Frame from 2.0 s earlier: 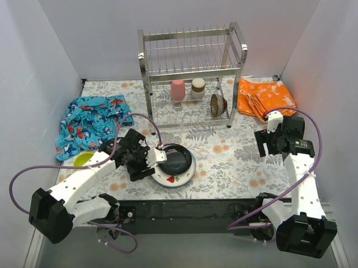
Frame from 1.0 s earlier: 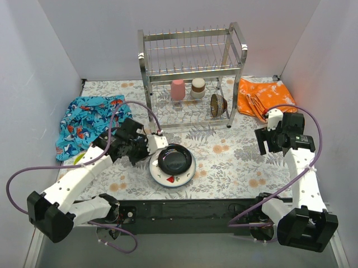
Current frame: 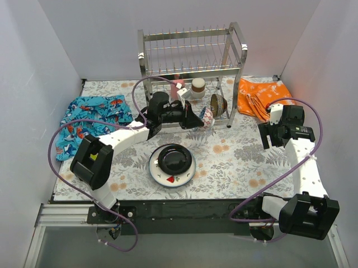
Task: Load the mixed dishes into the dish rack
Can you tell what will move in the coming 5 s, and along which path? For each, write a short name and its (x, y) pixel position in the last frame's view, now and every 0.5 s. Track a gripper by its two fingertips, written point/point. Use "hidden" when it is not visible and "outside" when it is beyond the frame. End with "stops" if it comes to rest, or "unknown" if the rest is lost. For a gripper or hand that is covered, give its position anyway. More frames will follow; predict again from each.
blue and red patterned bowl: (206, 118) (210, 116) (207, 105) (206, 99) (208, 104) stops
robot's left gripper: (204, 123)/(204, 124) (207, 115)/(207, 115) (204, 99)/(205, 99) (204, 96)/(204, 95) (204, 102)/(204, 101) (204, 107)/(205, 105) (198, 110)/(203, 110) (181, 138)/(186, 145) (92, 136)/(101, 140) (92, 160)/(101, 164) (96, 165)/(102, 167)
robot's right gripper: (266, 144)/(284, 140) (268, 145)/(287, 141) (269, 147)/(288, 143) (271, 143)/(290, 138) (271, 144)/(289, 139) (270, 144)/(288, 139) (265, 142)/(282, 137) (255, 139)/(271, 134) (250, 138)/(266, 134) (248, 138)/(263, 134) (250, 134)/(264, 131)

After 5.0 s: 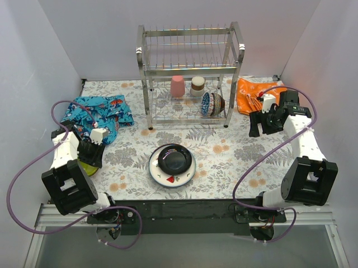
lime green bowl: (86, 164) (86, 164) (86, 155) (90, 134) (126, 140) (129, 146) (129, 145) (129, 145) (155, 139) (184, 132) (194, 120)
robot's left gripper: (96, 165)/(101, 167) (97, 164)/(101, 165) (97, 161)/(98, 162) (100, 129)/(101, 130) (131, 148)/(132, 149) (134, 154)/(135, 155) (133, 151)/(134, 153) (133, 152)/(134, 153) (155, 145)/(156, 146) (193, 141)/(194, 142) (197, 125)/(198, 126)
robot's right gripper: (250, 135)/(265, 131) (247, 134)/(262, 130) (247, 135)/(262, 130) (246, 140)/(260, 135) (248, 145)/(263, 139) (249, 151)/(264, 145) (249, 150)/(264, 144) (249, 150)/(264, 144) (250, 150)/(265, 144) (253, 146)/(269, 140) (256, 150)/(272, 144)

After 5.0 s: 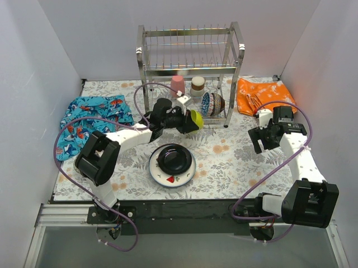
blue and red patterned bowl: (209, 104) (209, 104) (209, 104) (209, 104) (209, 104) (209, 104) (209, 104) (209, 107) (212, 116) stops
lime green bowl: (194, 120) (192, 107) (197, 103) (194, 105) (194, 105) (194, 105) (194, 105) (194, 108) (197, 117) stops
two-tier metal dish rack: (189, 76) (189, 76) (189, 76) (189, 76) (189, 76) (189, 76) (189, 76) (190, 79) (193, 88) stops
pink cup: (177, 87) (177, 87) (177, 87) (177, 87) (177, 87) (177, 87) (177, 87) (178, 89) (179, 98) stops
cream and brown cup: (197, 87) (197, 87) (197, 87) (197, 87) (197, 87) (197, 87) (197, 87) (198, 89) (200, 98) stops
dark brown patterned bowl: (217, 104) (217, 104) (217, 104) (217, 104) (217, 104) (217, 104) (217, 104) (218, 107) (221, 116) stops
robot's left gripper: (198, 127)/(199, 127) (195, 107)/(196, 107) (199, 102)/(200, 102) (196, 104)/(197, 104) (190, 107)/(197, 107) (181, 129)/(192, 138) (141, 101)/(156, 104) (147, 103)/(153, 104) (148, 118)/(160, 121) (128, 138)/(143, 145) (91, 152)/(105, 156)
robot's right gripper: (256, 150)/(272, 144) (258, 152)/(275, 145) (259, 154)/(276, 148) (258, 156)/(274, 150) (255, 154)/(271, 148) (241, 119)/(255, 112) (224, 103)/(236, 96) (228, 99)/(232, 97) (232, 111)/(237, 109) (229, 125)/(242, 117) (230, 136)/(243, 128)

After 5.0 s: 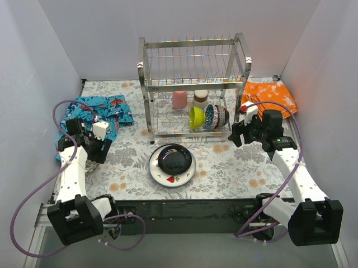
pink bowl with floral interior: (87, 162) (87, 162) (86, 158) (102, 125) (137, 106) (151, 102) (163, 111) (165, 116) stops
robot's left gripper: (91, 154)/(105, 159) (94, 164)/(103, 167) (97, 165)/(98, 166) (117, 118)/(118, 118) (146, 101)/(146, 101) (154, 96)/(154, 96) (162, 107)/(162, 107) (168, 113)/(168, 112) (165, 116)/(166, 112) (144, 105)/(150, 100) (121, 122)/(127, 120)
robot's right gripper: (230, 137)/(243, 128) (229, 137)/(242, 129) (230, 140)/(242, 132) (230, 139)/(243, 132) (235, 138)/(249, 131) (237, 140)/(250, 133) (237, 140)/(250, 133) (237, 140)/(250, 133) (237, 143)/(250, 136) (238, 144)/(250, 137) (231, 145)/(243, 136)

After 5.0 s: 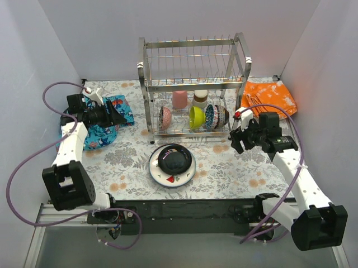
black plate: (175, 160) (175, 160) (175, 160) (175, 160) (175, 160) (174, 160) (172, 159) (172, 157) (176, 146) (189, 102) (220, 39)
robot's left gripper: (121, 122)/(127, 120) (155, 155)/(159, 156) (154, 157)/(161, 157) (157, 158)/(161, 157) (159, 161)/(160, 161) (159, 158)/(160, 158) (155, 150)/(156, 151) (158, 148)/(159, 149) (152, 142)/(159, 146) (125, 95)/(126, 95) (127, 105)/(128, 105)
robot's right gripper: (231, 145)/(243, 136) (212, 153)/(220, 142) (211, 155)/(220, 143) (211, 156)/(220, 145) (212, 156)/(220, 145) (210, 150)/(219, 139) (191, 148)/(198, 136) (182, 150)/(187, 140) (182, 142)/(182, 142) (192, 98)/(192, 98) (239, 37)/(239, 37)

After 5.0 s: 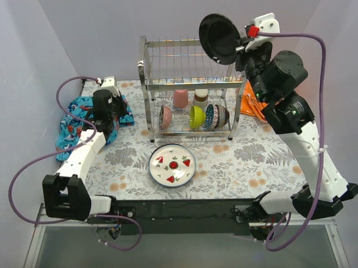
black plate: (220, 39) (228, 40) (234, 47) (233, 55) (232, 58) hidden hidden hidden (231, 54) (225, 58) (220, 61)
robot's left gripper: (125, 104)/(126, 103) (147, 108)/(148, 108) (147, 111)/(148, 111) (149, 116)/(150, 116) (149, 116)/(150, 116) (150, 117)/(151, 117) (150, 120)/(151, 120) (151, 120)/(152, 120) stops
robot's right gripper: (237, 39)/(237, 39) (246, 37)/(246, 37) (250, 41)/(250, 41) (240, 50)/(240, 50) (242, 53)/(242, 53) (244, 53)/(244, 53) (245, 53)/(245, 53) (247, 49)/(247, 49) (244, 48)/(244, 48) (231, 54)/(231, 54) (219, 59)/(219, 59)

